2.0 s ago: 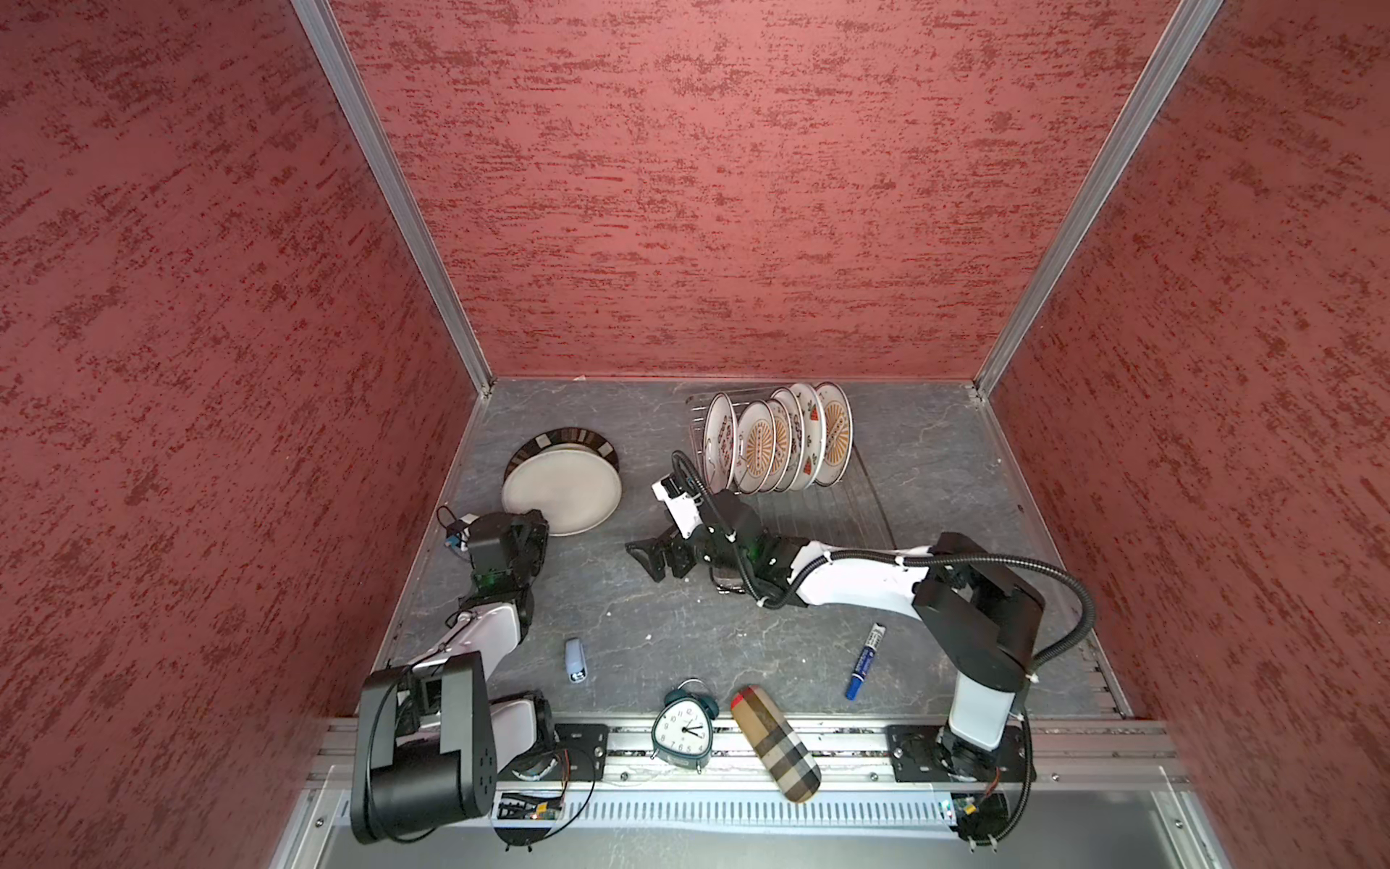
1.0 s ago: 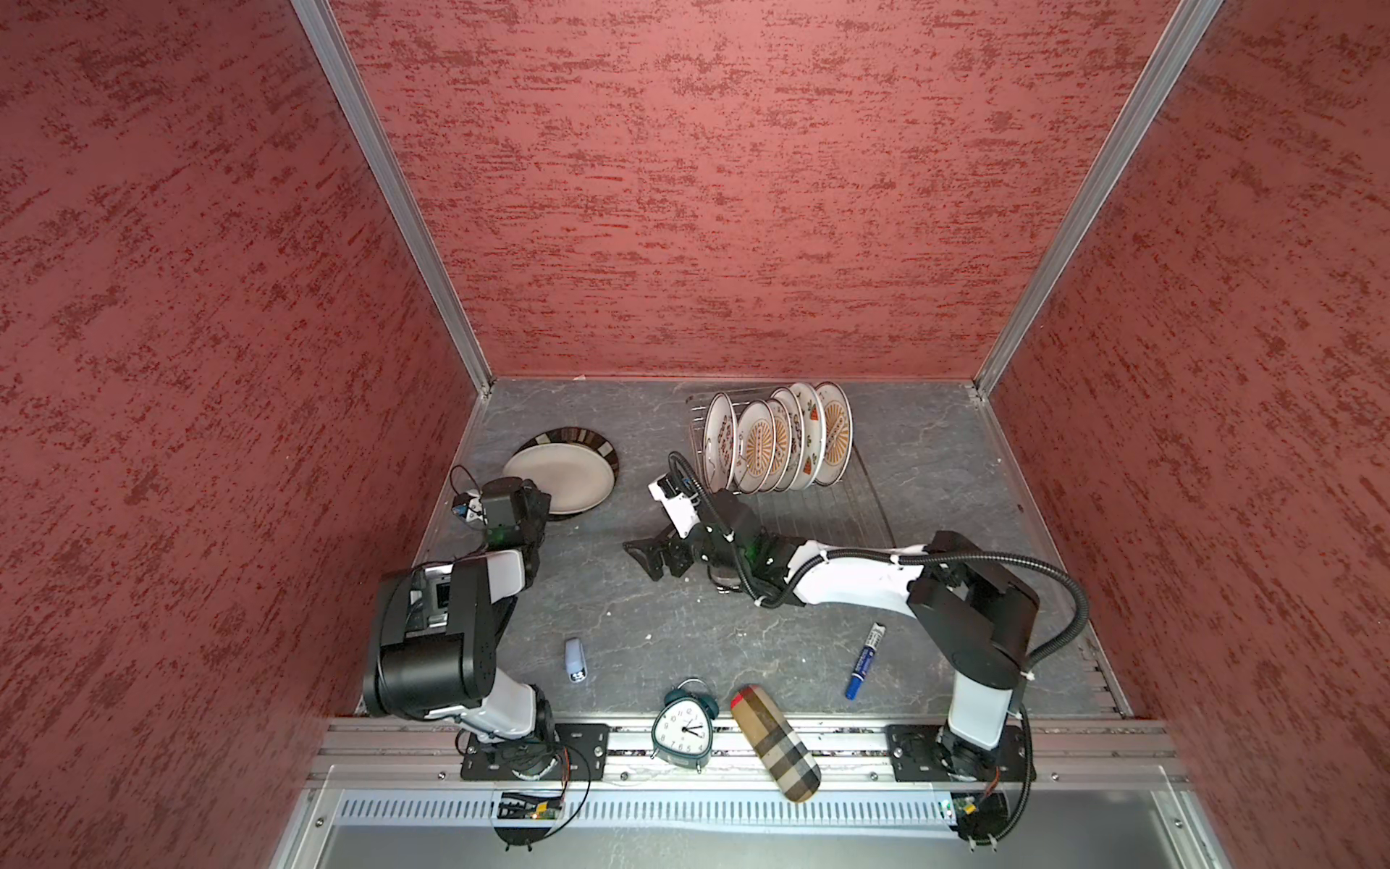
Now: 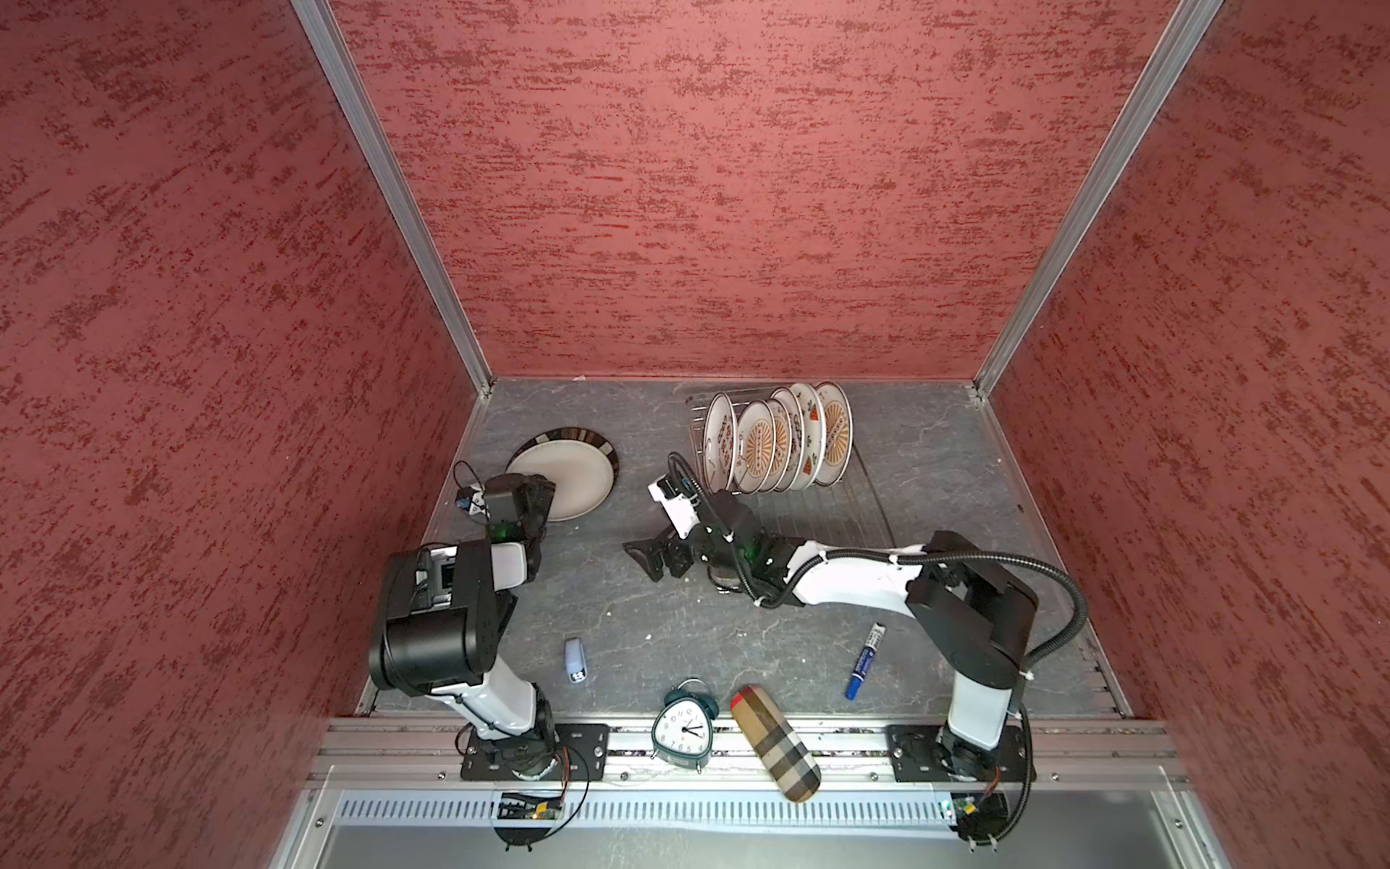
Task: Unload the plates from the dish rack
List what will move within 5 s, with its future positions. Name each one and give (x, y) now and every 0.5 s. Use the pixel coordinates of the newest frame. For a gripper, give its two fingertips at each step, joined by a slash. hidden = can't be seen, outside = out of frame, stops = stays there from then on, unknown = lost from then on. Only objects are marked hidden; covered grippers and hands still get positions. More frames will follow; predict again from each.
robot's left gripper: (531, 505)/(540, 475) (527, 503)/(540, 468) (518, 501)/(533, 461) (511, 502)/(527, 458) (500, 509)/(516, 462) (530, 506)/(551, 468) (590, 500)/(616, 481) (674, 520)/(698, 536) (692, 533)/(714, 553) (693, 532)/(716, 552) (679, 524)/(707, 542)
robot's right gripper: (625, 546)/(662, 513) (624, 546)/(661, 513) (624, 545)/(661, 512) (624, 546)/(661, 512) (623, 550)/(658, 514) (619, 554)/(653, 509) (706, 528)/(747, 491) (791, 476)/(838, 466) (813, 431)/(839, 432) (815, 425)/(832, 426) (809, 429)/(822, 429)

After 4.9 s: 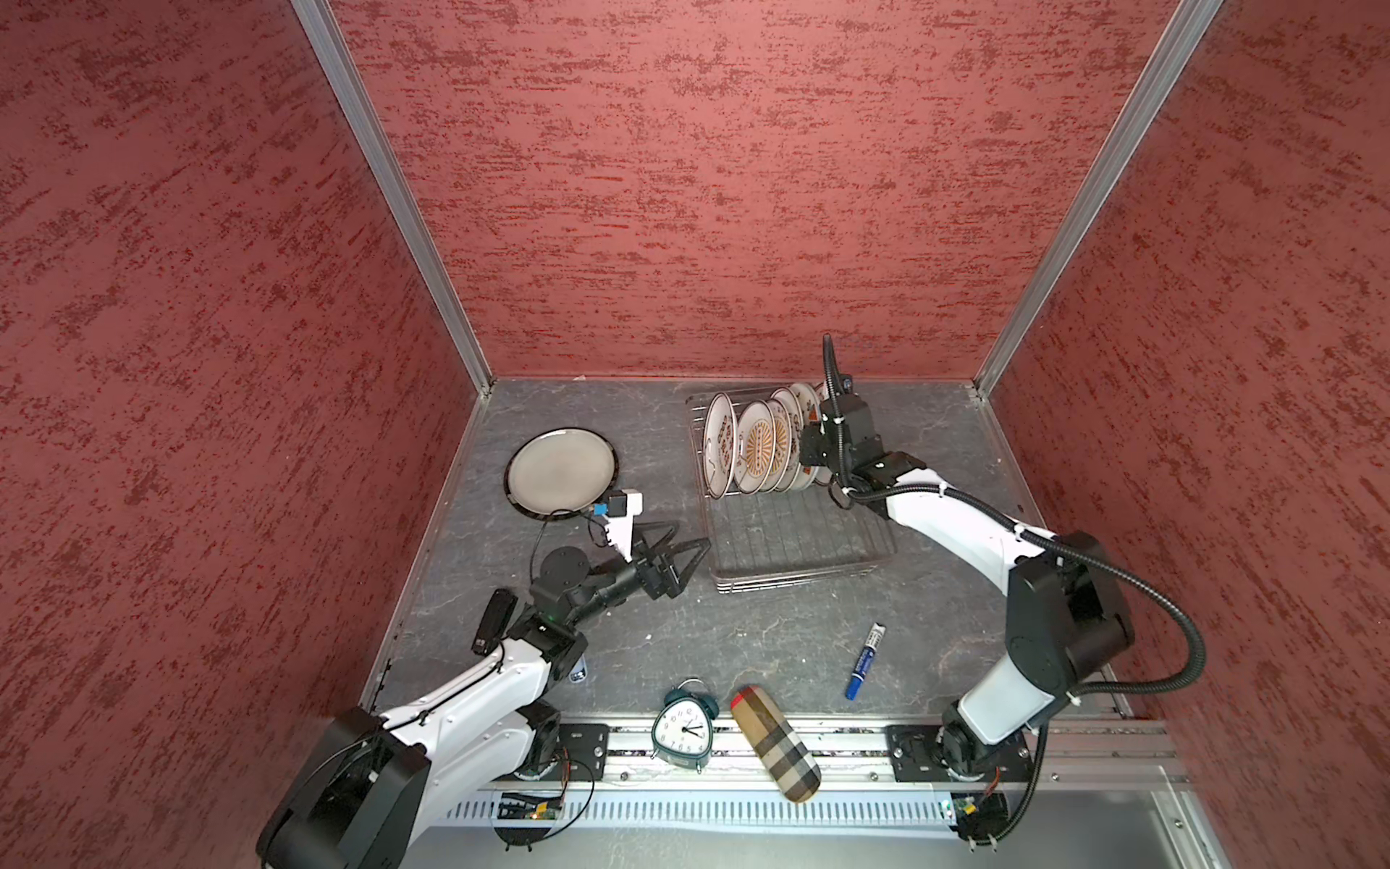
white plate with watermelon pattern: (808, 434) (808, 434) (808, 434) (810, 426) (830, 428) (859, 441) (835, 465) (785, 491) (748, 509) (735, 516) (728, 516)
robot's right gripper: (810, 429)/(824, 430) (809, 430)/(818, 430) (810, 430)/(817, 430) (822, 418)/(830, 418) (849, 424)/(857, 424) (876, 440)/(885, 441) (857, 468)/(864, 468) (808, 492)/(813, 490) (776, 505)/(777, 503) (764, 509)/(765, 507) (756, 510)/(757, 508)

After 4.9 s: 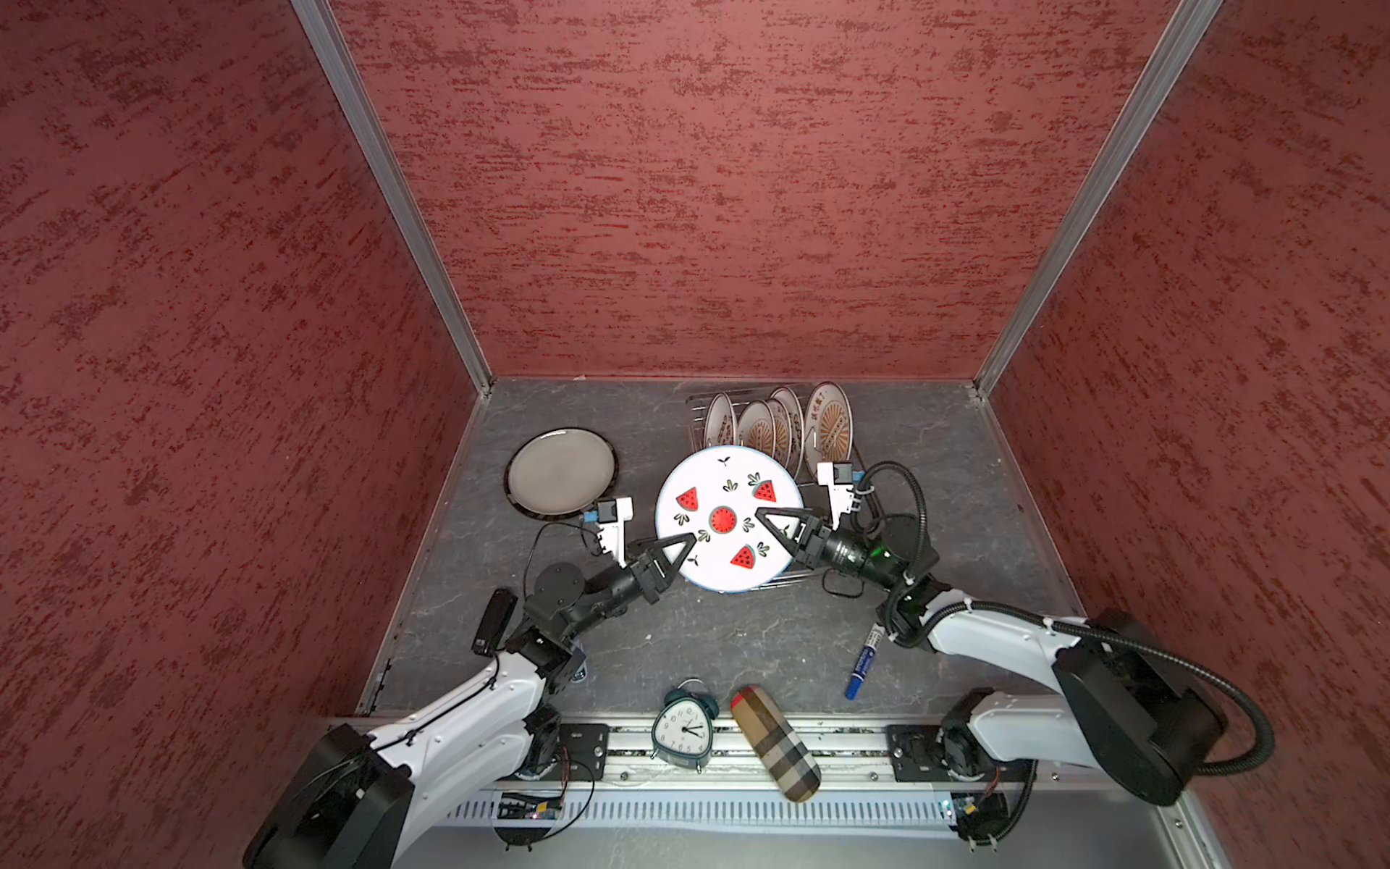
white plate with watermelon pattern: (728, 517) (728, 512) (728, 508) (721, 509) (698, 503) (665, 491) (627, 484) (589, 481) (566, 476) (558, 472) (555, 471)
robot's left gripper: (691, 536)/(695, 538) (695, 533)/(697, 534) (693, 528)/(695, 528) (690, 533)/(693, 533) (659, 520)/(661, 519) (637, 521)/(639, 519) (603, 515)/(604, 513) (570, 515)/(570, 511) (552, 507)/(553, 503) (545, 496)/(547, 491) (545, 495)/(546, 490)
robot's right gripper: (757, 510)/(759, 508) (756, 505)/(758, 504) (754, 500)/(756, 498) (749, 503)/(761, 493) (779, 495)/(797, 485) (794, 506)/(816, 489) (724, 523)/(752, 492) (673, 534)/(707, 500) (648, 533)/(685, 503) (641, 537)/(677, 508) (637, 541)/(673, 512)

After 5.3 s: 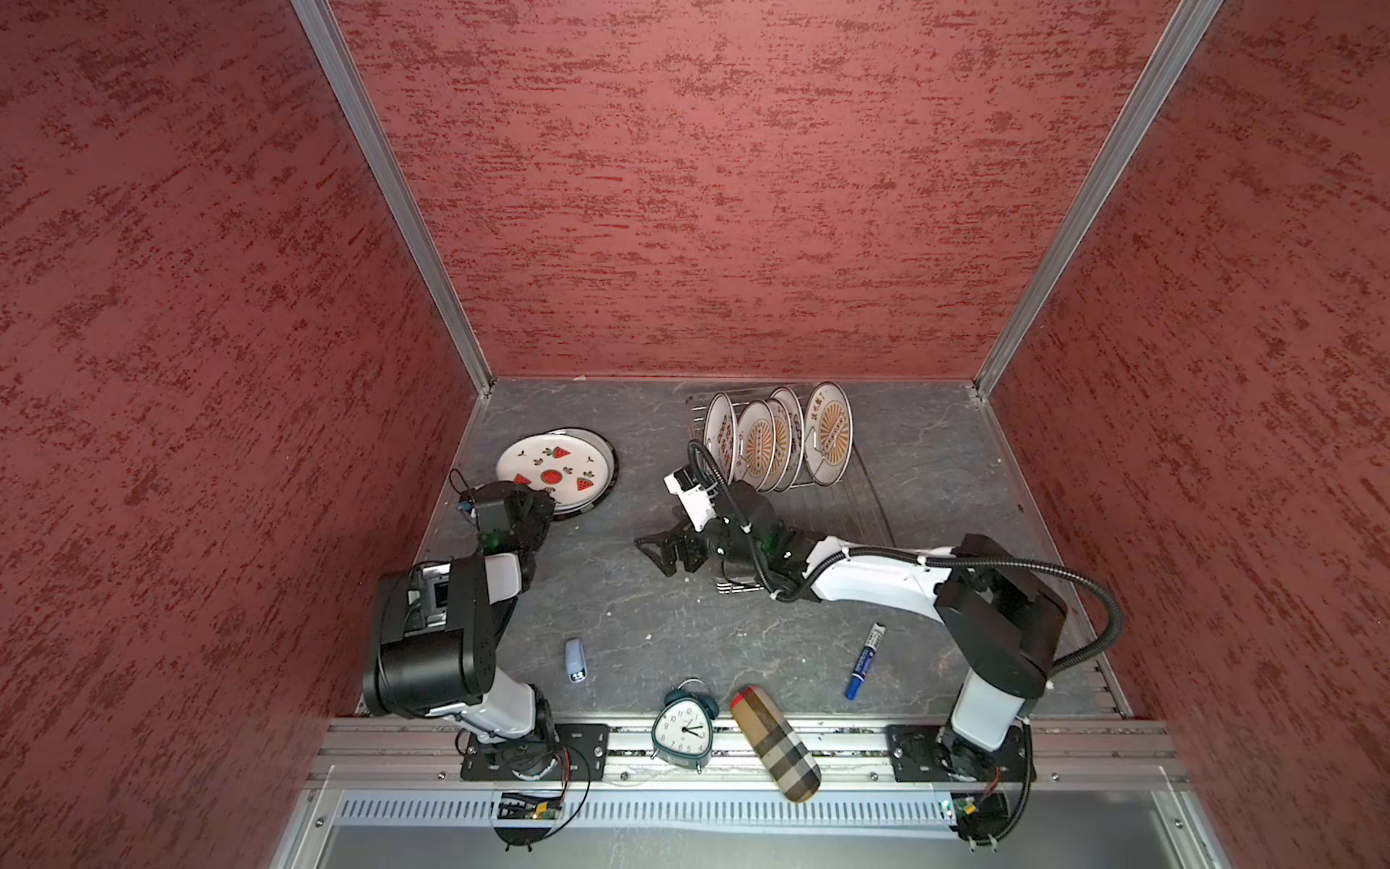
robot's left gripper: (543, 498)/(545, 490) (542, 501)/(547, 482) (532, 503)/(543, 467) (524, 511)/(539, 475) (518, 510)/(537, 466) (543, 510)/(569, 477) (611, 527)/(642, 523) (661, 536)/(688, 559) (670, 538)/(696, 569) (674, 534)/(702, 563) (668, 531)/(700, 550)
robot's right gripper: (636, 543)/(671, 514) (632, 539)/(668, 510) (632, 540)/(667, 510) (632, 539)/(668, 510) (629, 548)/(663, 515) (635, 568)/(669, 527) (694, 538)/(735, 497) (740, 500)/(785, 478) (802, 478)/(849, 469) (809, 460)/(857, 458) (784, 445)/(825, 443)

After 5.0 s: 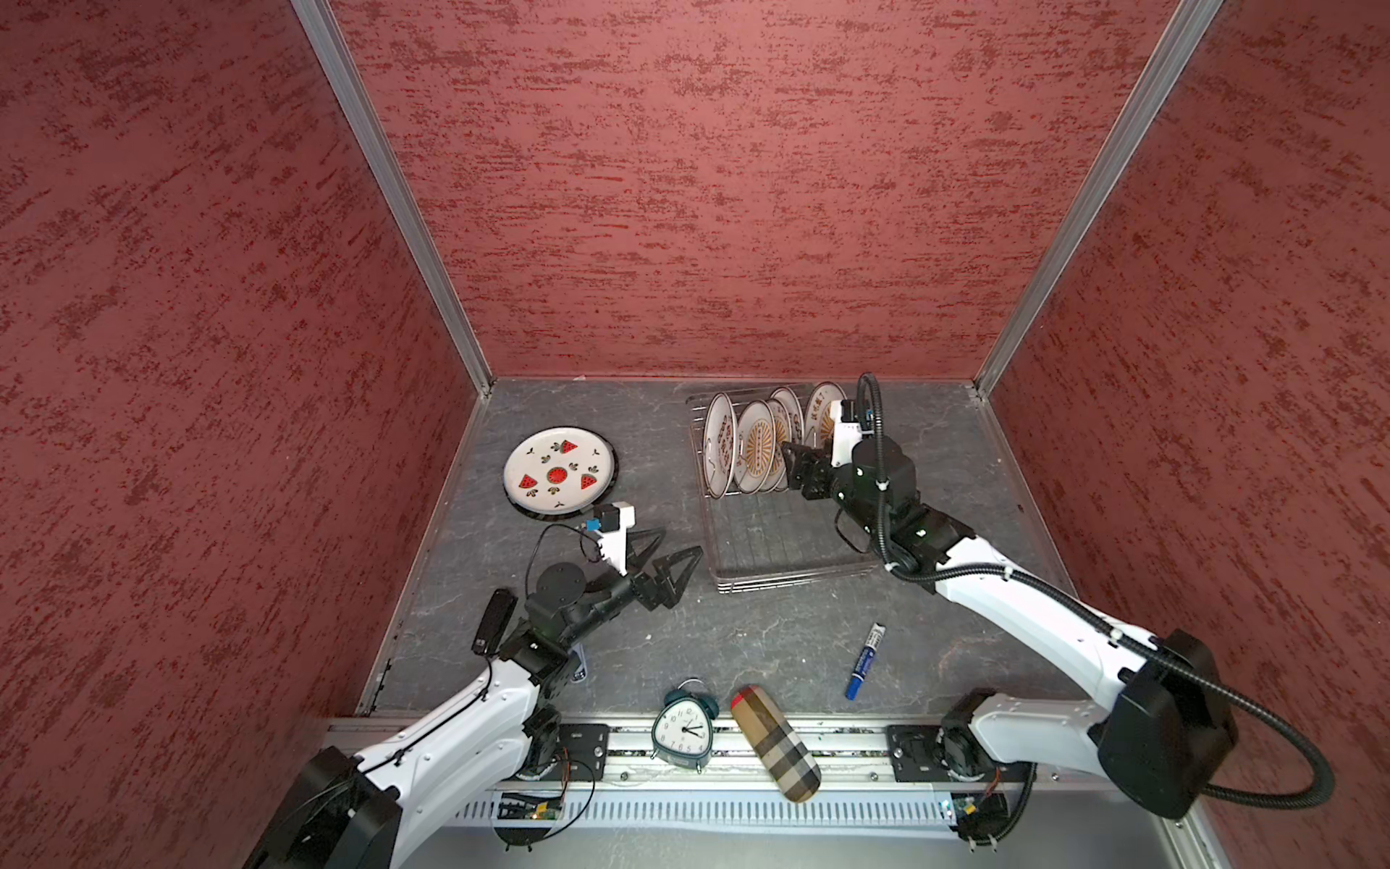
robot's right gripper: (784, 445)/(825, 443) (784, 435)/(814, 433) (768, 442)/(793, 439) (718, 440)/(740, 436) (725, 439)/(739, 438) (732, 437)/(741, 436) (738, 432)/(742, 432) (736, 426)/(741, 426) (752, 415)/(757, 414) (764, 423)/(769, 423) (774, 442)/(778, 441)

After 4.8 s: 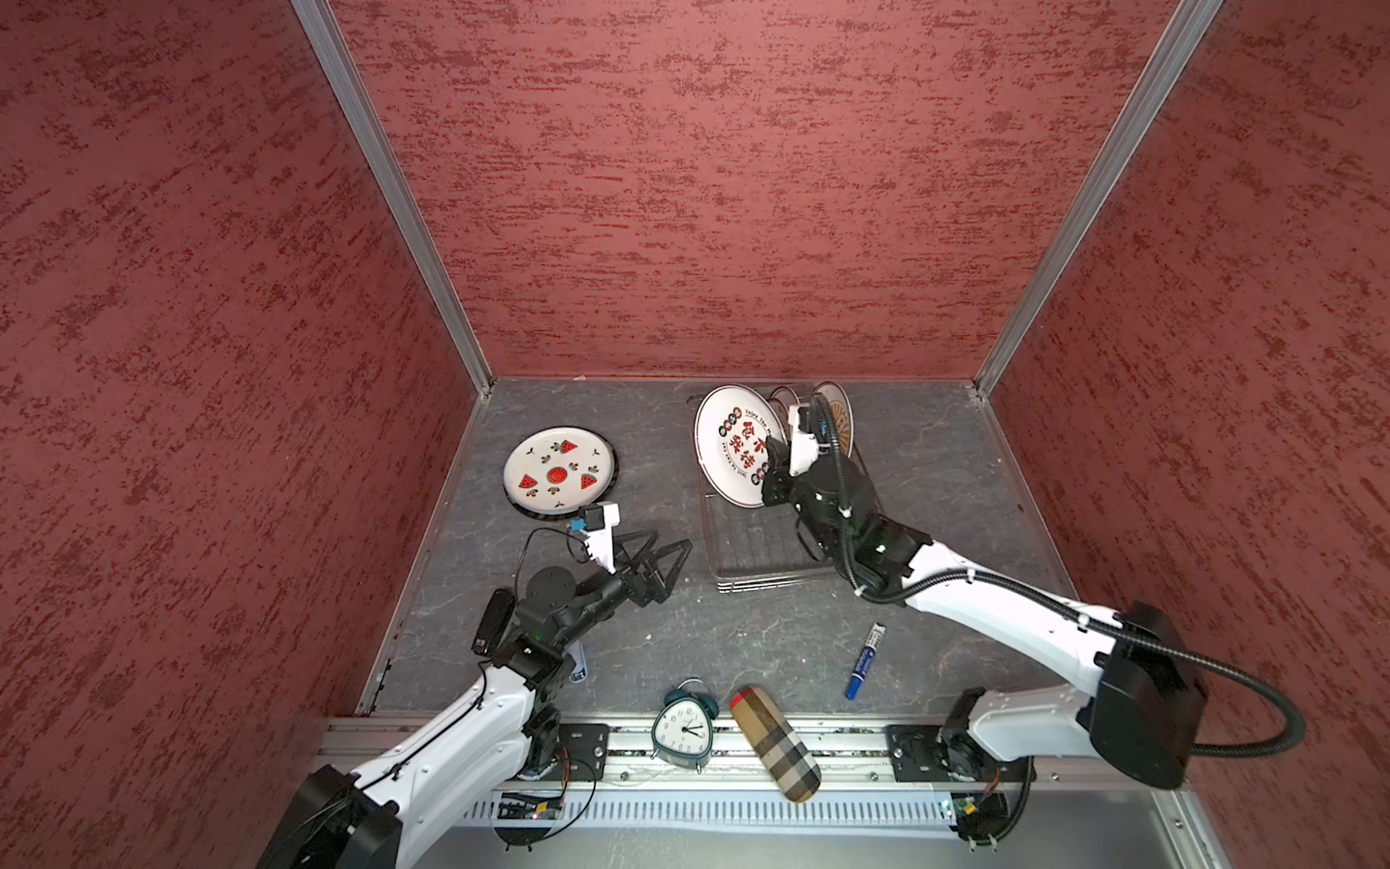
white plate with red Chinese characters: (741, 445) (736, 474) (723, 500) (715, 513) (711, 523) (708, 527) (694, 520) (678, 513) (649, 506) (623, 524) (632, 541)
robot's left gripper: (659, 530)/(688, 543) (659, 529)/(682, 547) (667, 538)/(681, 550) (673, 542)/(681, 548) (677, 545)/(678, 546) (675, 551)/(677, 552) (660, 546)/(662, 546) (647, 541)/(648, 541) (627, 541)/(628, 541) (608, 561)/(609, 559) (616, 576)/(617, 574)
robot's right gripper: (769, 439)/(774, 439) (770, 466)/(773, 465) (760, 489)/(762, 487) (750, 504)/(752, 502) (744, 508)/(746, 506) (732, 517)/(755, 489) (743, 507)/(771, 478) (733, 512)/(762, 484) (694, 515)/(726, 485) (666, 529)/(702, 496) (649, 540)/(684, 504)

